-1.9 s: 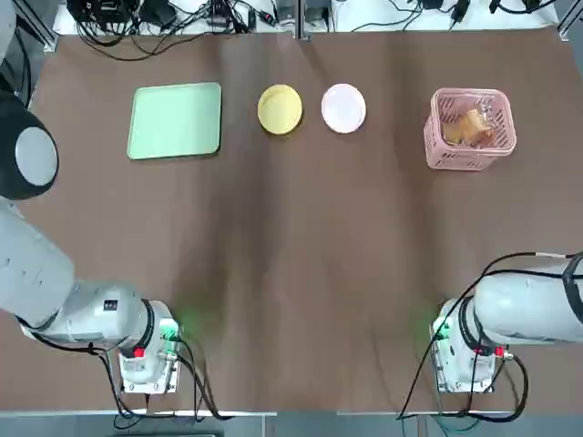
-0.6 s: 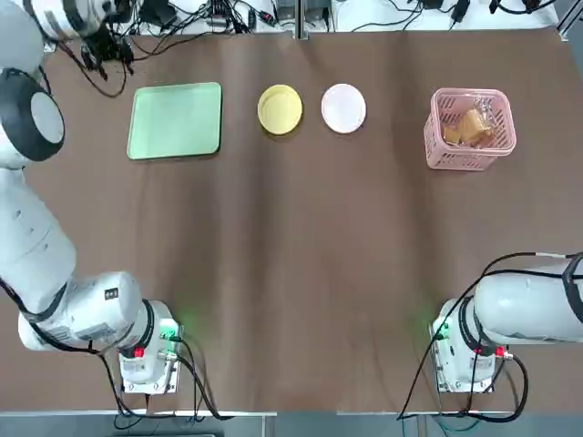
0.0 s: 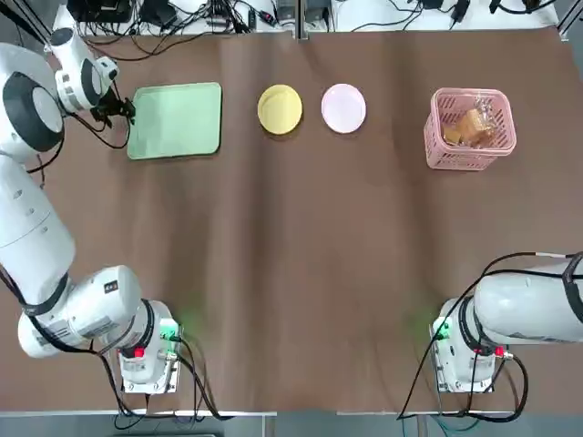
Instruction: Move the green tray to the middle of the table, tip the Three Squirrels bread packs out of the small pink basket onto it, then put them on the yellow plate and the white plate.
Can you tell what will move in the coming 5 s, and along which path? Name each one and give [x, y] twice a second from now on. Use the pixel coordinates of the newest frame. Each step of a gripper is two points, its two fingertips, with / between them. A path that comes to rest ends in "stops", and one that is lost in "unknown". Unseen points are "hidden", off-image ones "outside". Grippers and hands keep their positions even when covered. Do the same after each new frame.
green tray: [175, 120] [175, 120] [174, 120] [173, 119] [183, 149] [196, 187] [235, 201] [279, 202] [312, 203] stops
left gripper: [110, 127]/[133, 123] [120, 128]/[138, 125] [127, 131]/[139, 127] [130, 130]/[135, 128] [140, 153]/[143, 152] [151, 182]/[155, 181] [187, 197]/[192, 196] [229, 201]/[234, 200] [252, 192]/[260, 190] [211, 129]/[233, 125] [169, 74]/[198, 69]

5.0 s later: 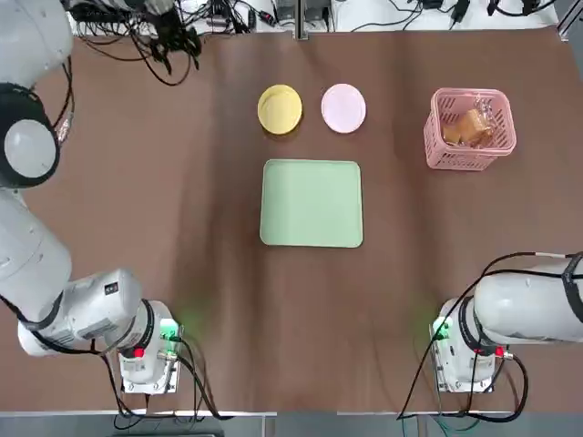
left gripper: [169, 74]/[198, 69] [128, 47]/[155, 43] outside outside outside outside outside outside outside outside outside
right gripper: outside [451, 81]/[478, 81] [439, 100]/[466, 100] [428, 119]/[451, 118] [424, 127]/[444, 127] [426, 133]/[441, 131] [426, 134]/[441, 131] [428, 131]/[442, 129] stops

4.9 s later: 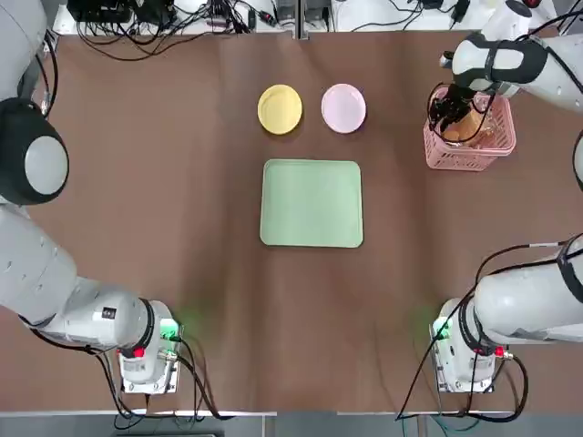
small pink basket: [469, 129] [469, 129] [469, 129] [468, 129] [467, 127] [446, 116] [420, 102] [355, 116] [323, 128] [316, 132] [303, 145]
wrapped bread pack: [475, 123] [475, 123] [475, 123] [474, 123] [471, 120] [455, 108] [435, 95] [373, 118] [341, 137] [334, 143] [318, 157]
wrapped bread pack: [454, 132] [454, 132] [453, 132] [452, 132] [453, 129] [439, 113] [421, 95] hidden hidden hidden hidden
right gripper: [430, 130]/[441, 131] [427, 129]/[440, 128] [425, 134]/[436, 131] [427, 133]/[433, 132] [429, 127]/[433, 127] [416, 110]/[420, 110] [399, 91]/[404, 90] [338, 96]/[342, 96] [307, 110]/[312, 110] [305, 115]/[309, 115] [297, 126]/[300, 128]

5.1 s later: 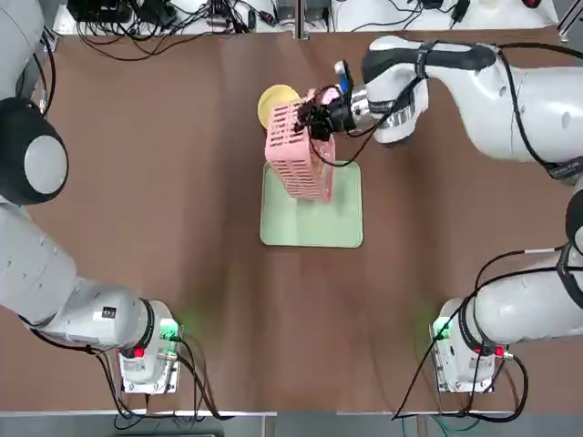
small pink basket: [301, 147] [298, 156] [294, 160] [289, 163] [289, 165] [289, 167] [289, 168] [290, 169] [293, 167] [300, 164] [303, 164]
wrapped bread pack: [315, 160] hidden hidden hidden hidden hidden hidden [322, 222] [332, 213] [338, 210] [340, 209]
right gripper: [295, 128]/[299, 131] [296, 134]/[300, 137] [296, 141]/[299, 144] [295, 146]/[298, 149] [296, 148]/[299, 151] [298, 151]/[301, 153] [299, 153]/[302, 156] [303, 155]/[305, 158] [308, 154]/[310, 156] [318, 151]/[321, 154] [322, 152]/[325, 155]

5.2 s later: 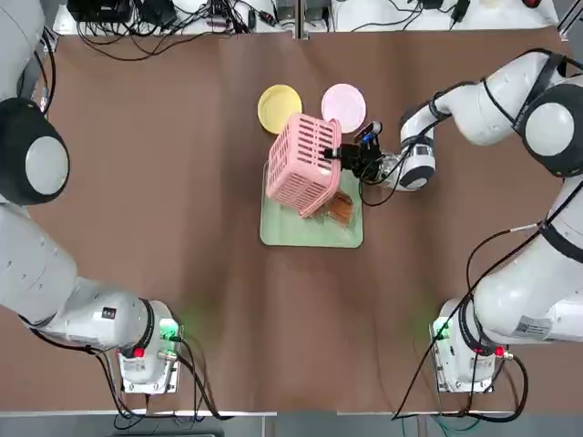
small pink basket: [303, 164] [299, 169] [293, 172] [289, 163] [289, 160] [281, 157] [279, 150] [276, 146] [273, 143] [269, 140] [285, 119]
left gripper: outside outside outside [121, 34]/[149, 31] [145, 42]/[174, 38] [148, 49]/[177, 46] [154, 55]/[183, 52] [157, 58]/[186, 56] [158, 62]/[186, 59] [159, 65]/[187, 63] [167, 76]/[195, 74]
right gripper: [323, 153]/[326, 156] [318, 159]/[321, 162] [312, 161]/[315, 164] [313, 152]/[314, 156] [313, 151]/[315, 155] [306, 147]/[309, 151] [304, 142]/[307, 145] [301, 136]/[303, 139] [297, 130]/[300, 134] [294, 124]/[297, 128] [306, 96]/[309, 99]

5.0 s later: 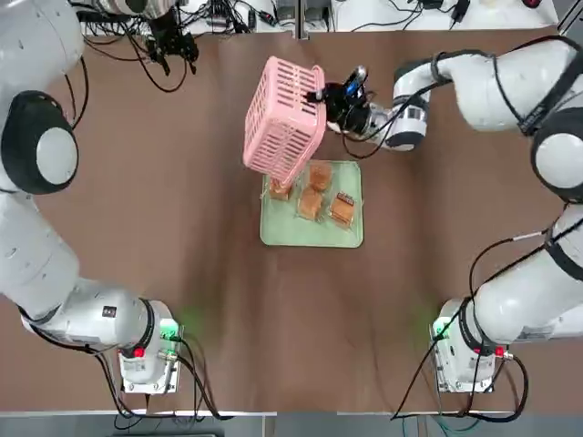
small pink basket: [285, 119] [315, 102] [368, 101] [424, 123] [463, 138] [471, 145] [468, 154] [471, 157] [474, 161] stops
left gripper: [167, 76]/[195, 74] [186, 86]/[213, 84] [227, 92]/[255, 86] [266, 113]/[293, 108] [292, 129]/[318, 126] [297, 141]/[322, 137] [299, 150]/[324, 147] [303, 159]/[327, 158] [306, 168]/[330, 168] [307, 174]/[330, 176] [307, 179]/[330, 182]
right gripper: [306, 96]/[309, 99] [328, 75]/[332, 78] [374, 76]/[378, 79] [420, 103]/[424, 104] [444, 123]/[449, 123] [443, 137]/[448, 136] [435, 152]/[441, 151] [433, 155]/[443, 157] [431, 157]/[444, 162] [447, 116]/[467, 121] [467, 65]/[496, 69]

